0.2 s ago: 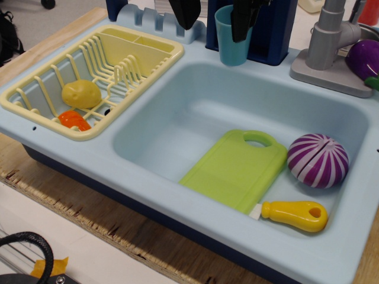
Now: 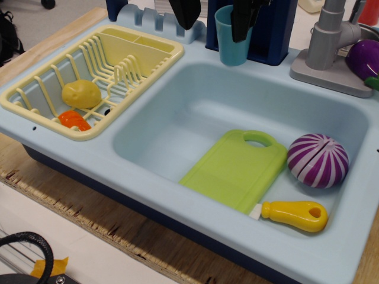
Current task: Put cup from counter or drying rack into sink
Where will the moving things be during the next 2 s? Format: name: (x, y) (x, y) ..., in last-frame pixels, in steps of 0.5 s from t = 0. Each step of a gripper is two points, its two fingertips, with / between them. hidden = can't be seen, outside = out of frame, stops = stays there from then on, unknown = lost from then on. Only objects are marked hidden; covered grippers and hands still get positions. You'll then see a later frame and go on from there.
teal plastic cup: (233, 35) (234, 35) (239, 35) (230, 36) (224, 37)
black robot gripper: (187, 28)/(239, 41) (203, 22)/(250, 34) (219, 22)/(261, 32) (209, 23)/(252, 33) (203, 24)/(247, 34)

